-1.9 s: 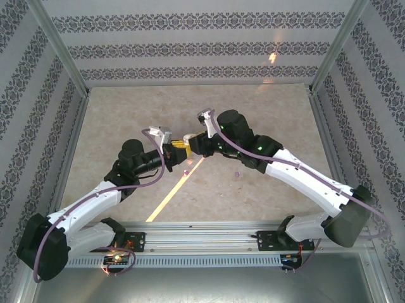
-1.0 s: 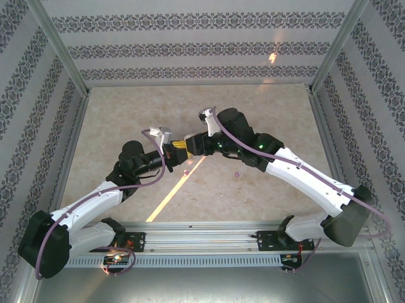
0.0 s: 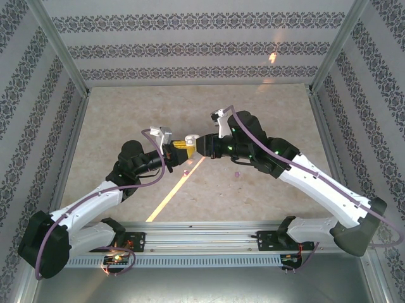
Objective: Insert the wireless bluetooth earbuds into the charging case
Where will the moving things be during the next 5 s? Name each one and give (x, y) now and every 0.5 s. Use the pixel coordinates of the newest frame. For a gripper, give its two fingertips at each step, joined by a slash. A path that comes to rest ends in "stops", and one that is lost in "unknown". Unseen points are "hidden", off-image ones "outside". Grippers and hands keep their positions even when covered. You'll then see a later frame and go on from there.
white round charging case: (192, 142) (192, 142) (191, 142) (191, 142) (192, 143) (200, 146) (205, 147) (208, 146) (209, 145) (199, 138) (181, 127)
robot's left gripper: (191, 146)/(193, 147) (190, 146)/(192, 147) (190, 146)/(192, 148) (190, 146)/(192, 148) (191, 147)/(192, 149) (198, 151)/(199, 154) (205, 149)/(205, 151) (206, 147)/(206, 150) (207, 146)/(208, 148) (198, 141)/(199, 143) (175, 130)/(177, 130)
robot's right gripper: (196, 143)/(201, 142) (193, 144)/(200, 143) (194, 144)/(202, 143) (197, 142)/(205, 141) (199, 141)/(206, 140) (215, 133)/(220, 134) (209, 138)/(212, 140) (210, 138)/(213, 139) (223, 143)/(225, 143) (230, 149)/(235, 151) (223, 157)/(230, 159)

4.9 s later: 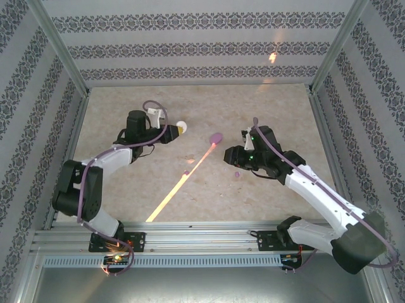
white round charging case: (181, 127) hidden hidden (158, 140) hidden hidden hidden hidden hidden hidden hidden
robot's left gripper: (179, 130)/(181, 130) (163, 132)/(165, 132) (155, 141)/(161, 139) (146, 136)/(157, 134) (191, 140)/(201, 145) (210, 137)/(219, 145) (214, 139)/(223, 148) (214, 142)/(222, 151) (225, 129)/(233, 138) (226, 135)/(233, 143) (224, 140)/(228, 145)
robot's right gripper: (225, 157)/(231, 159) (218, 157)/(224, 159) (203, 152)/(210, 154) (204, 153)/(212, 155) (234, 159)/(244, 163) (255, 166)/(264, 172) (255, 170)/(264, 176) (253, 157)/(262, 164) (246, 142)/(257, 148) (248, 148)/(259, 154) (254, 149)/(265, 156)

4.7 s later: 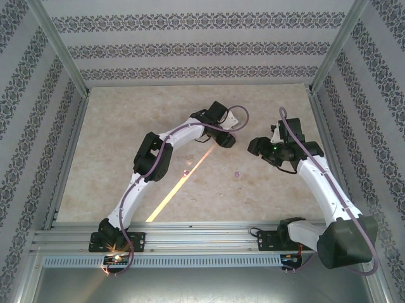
purple charging case: hidden hidden hidden (215, 160) (215, 161) (215, 163) (212, 156) (209, 147) (206, 140) stops
robot's left gripper: (225, 137)/(231, 143) (220, 145)/(225, 150) (212, 160)/(216, 164) (211, 161)/(214, 165) (211, 161)/(214, 166) (213, 163)/(216, 168) (210, 156)/(215, 164) (201, 140)/(207, 152) (209, 142)/(211, 147) (208, 138)/(211, 144) (207, 137)/(210, 145)
robot's right gripper: (250, 149)/(261, 155) (253, 151)/(264, 157) (237, 158)/(246, 165) (222, 159)/(229, 166) (218, 159)/(226, 166) (211, 158)/(219, 164) (210, 156)/(214, 159) (209, 141)/(211, 144) (206, 137)/(207, 141) stops

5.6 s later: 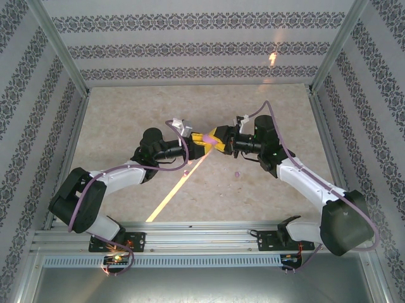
purple charging case: (209, 139) (209, 141) (207, 146) (205, 147) (206, 147) (207, 146) (208, 144) (208, 142) (205, 141) (186, 148) (168, 154)
robot's left gripper: (208, 139)/(210, 144) (207, 140)/(209, 145) (206, 146)/(206, 151) (205, 150)/(205, 154) (205, 150)/(206, 155) (206, 150)/(206, 154) (206, 148)/(207, 152) (206, 147)/(207, 151) (204, 147)/(205, 151) (185, 156)/(188, 159) (165, 159)/(170, 163)
robot's right gripper: (209, 135)/(211, 141) (222, 129)/(226, 136) (214, 141)/(221, 136) (207, 149)/(212, 142) (207, 152)/(213, 143) (208, 152)/(212, 144) (209, 147)/(213, 142) (212, 134)/(219, 131) (217, 135)/(225, 133) (222, 142)/(231, 146) (185, 173)/(189, 173)

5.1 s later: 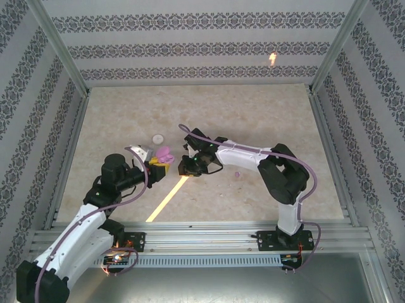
robot's right gripper: (181, 174)/(185, 174) (175, 177)/(179, 177) (182, 178)/(187, 178) (191, 172)/(197, 172) (192, 171)/(199, 171) (189, 171)/(197, 171) (187, 169)/(195, 169) (189, 172)/(199, 172) (185, 170)/(195, 170) (189, 174)/(194, 173) (197, 174)/(200, 174)

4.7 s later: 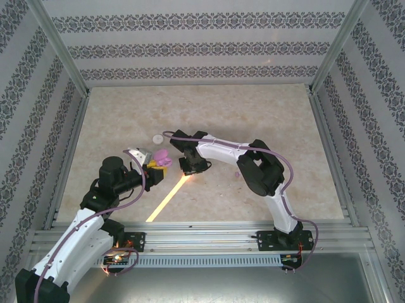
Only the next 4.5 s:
purple charging case: (163, 158) (167, 156) (182, 155) (191, 152) (193, 151) stops
robot's left gripper: (161, 164)/(165, 168) (166, 163)/(170, 167) (181, 161)/(183, 166) (190, 157)/(192, 162) stops
robot's right gripper: (190, 173)/(194, 173) (203, 165)/(206, 165) (210, 152)/(212, 152) (186, 153)/(188, 152) (188, 155)/(190, 154) (188, 157)/(190, 155) (188, 154)/(191, 153) (186, 154)/(189, 153) (185, 154)/(190, 152) (187, 154)/(194, 151)

